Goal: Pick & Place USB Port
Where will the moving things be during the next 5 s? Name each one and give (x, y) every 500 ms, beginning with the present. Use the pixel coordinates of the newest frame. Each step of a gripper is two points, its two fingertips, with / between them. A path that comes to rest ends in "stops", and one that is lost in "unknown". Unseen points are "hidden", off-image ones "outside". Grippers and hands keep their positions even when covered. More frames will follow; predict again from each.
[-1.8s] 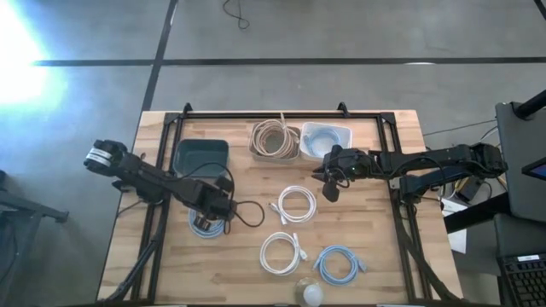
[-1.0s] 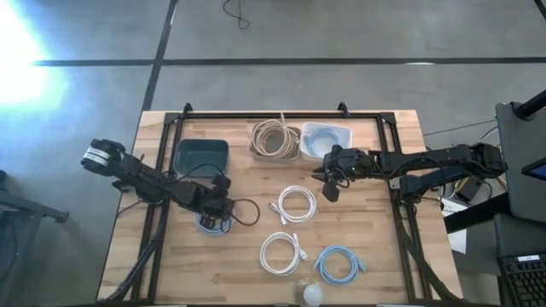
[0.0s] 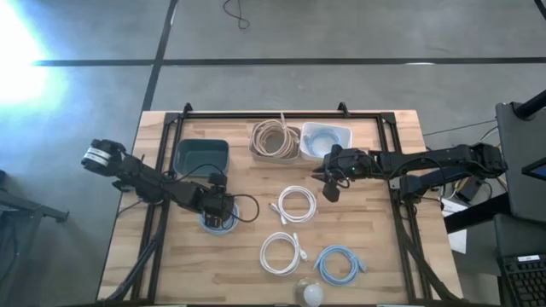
coiled blue cable: (218, 215) (220, 212) (221, 209) (236, 203) (250, 185) (254, 174) (253, 172) (251, 169) (251, 168) (262, 163) (293, 151)
robot's left gripper: (228, 196)/(227, 204) (229, 195)/(228, 204) (227, 190)/(227, 198) (234, 191)/(234, 193) (250, 159)/(250, 160) (251, 155)/(252, 157) (251, 155)/(251, 157) (249, 156)/(250, 157) (250, 156)/(251, 159) (256, 164)/(259, 170) (259, 173)/(262, 180)
robot's right gripper: (312, 176)/(313, 172) (312, 176)/(313, 172) (312, 176)/(313, 171) (312, 176)/(313, 171) (306, 175)/(307, 170) (289, 175)/(289, 169) (268, 167)/(269, 161) (252, 169)/(254, 164) (255, 167)/(255, 167) (262, 165)/(262, 165) (298, 145)/(298, 145)

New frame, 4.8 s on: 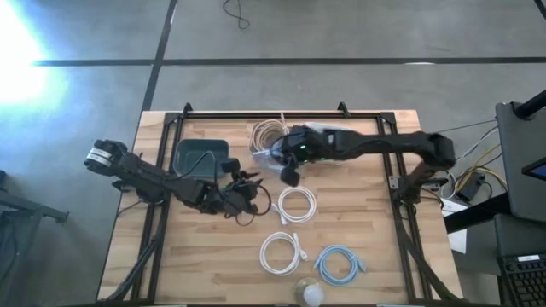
coiled blue cable: (276, 157) (319, 142) (326, 139) stops
robot's right gripper: (276, 158)/(276, 158) (318, 139)/(318, 139) (324, 133)/(324, 133) (327, 129)/(327, 129) (328, 134)/(328, 134) (324, 131)/(326, 129) (329, 136)/(334, 130) (345, 144)/(351, 138) (351, 214)/(354, 206) (341, 245)/(342, 236) (342, 258)/(344, 249)

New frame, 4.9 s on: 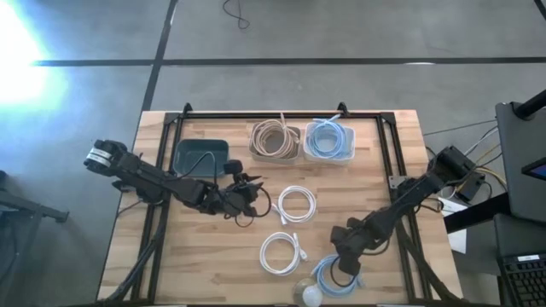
coiled blue cable: (337, 275) (338, 275) (339, 274) (340, 265) (339, 219) (336, 161) (332, 139) stops
robot's left gripper: (260, 174)/(262, 181) (260, 171)/(262, 177) (260, 171)/(262, 177) (259, 165)/(262, 171) (259, 162)/(262, 169) (259, 162)/(262, 169) (259, 162)/(262, 169) (259, 162)/(262, 169) (259, 163)/(262, 169) (265, 177)/(267, 184) (274, 196)/(274, 204)
robot's right gripper: (342, 258)/(344, 249) (341, 263)/(343, 254) (340, 265)/(342, 256) (337, 258)/(337, 257) (345, 208)/(345, 208) (354, 135)/(354, 135) (344, 127)/(345, 126) (339, 132)/(340, 132) (330, 132)/(334, 129) (307, 142)/(310, 137) (311, 177)/(312, 171)

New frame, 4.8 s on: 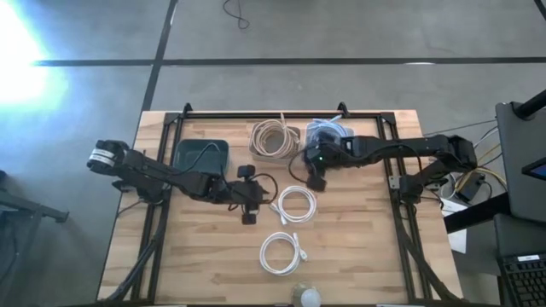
coiled white cable: (295, 205) (295, 205) (295, 205) (295, 205) (292, 199) (282, 180) (236, 152) (208, 143) (204, 147) (200, 150) (199, 152)
robot's left gripper: (269, 191)/(269, 198) (289, 205)/(288, 212) (299, 215)/(297, 222) (295, 215)/(293, 221) (292, 214)/(291, 219) (290, 205)/(289, 207) (247, 159)/(248, 160) (216, 149)/(217, 150) (210, 154)/(212, 156) (208, 153)/(214, 156) (213, 146)/(222, 152)
robot's right gripper: (305, 165)/(307, 159) (319, 178)/(320, 172) (318, 171)/(319, 165) (318, 175)/(319, 169) (318, 178)/(319, 173) (318, 179)/(319, 173) (319, 179)/(320, 174) (318, 179)/(320, 174) (315, 178)/(316, 172) stops

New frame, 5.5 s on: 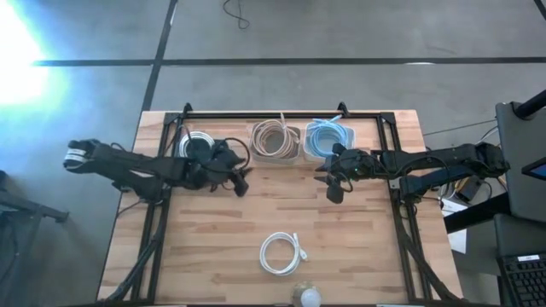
coiled white cable: (282, 253) (282, 253) (282, 253) (282, 255) (281, 255) (274, 240) (267, 226) (248, 188) (219, 160) (205, 158) (204, 160)
robot's left gripper: (245, 157)/(251, 165) (271, 192)/(274, 201) (282, 228)/(282, 237) (282, 236)/(282, 245) (281, 233)/(282, 242) (281, 236)/(281, 241) (275, 224)/(275, 224) (243, 174)/(244, 175) (200, 142)/(200, 142) (191, 148)/(192, 149) (190, 151)/(192, 153)

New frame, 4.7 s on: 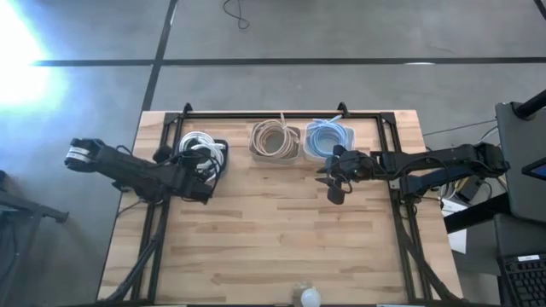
robot's left gripper: (191, 150)/(192, 151) (189, 149)/(194, 152) (195, 144)/(202, 149) (217, 147)/(217, 148) (205, 145)/(205, 145) (216, 170)/(216, 170) (209, 167)/(209, 167) (208, 170)/(208, 170) stops
robot's right gripper: (316, 179)/(317, 173) (316, 179)/(317, 173) (316, 179)/(316, 173) (324, 173)/(324, 167) (343, 169)/(343, 162) (357, 175)/(356, 168) (359, 178)/(358, 172) (355, 181)/(354, 175) (351, 182)/(351, 175) (349, 180)/(349, 174) (346, 182)/(345, 176)

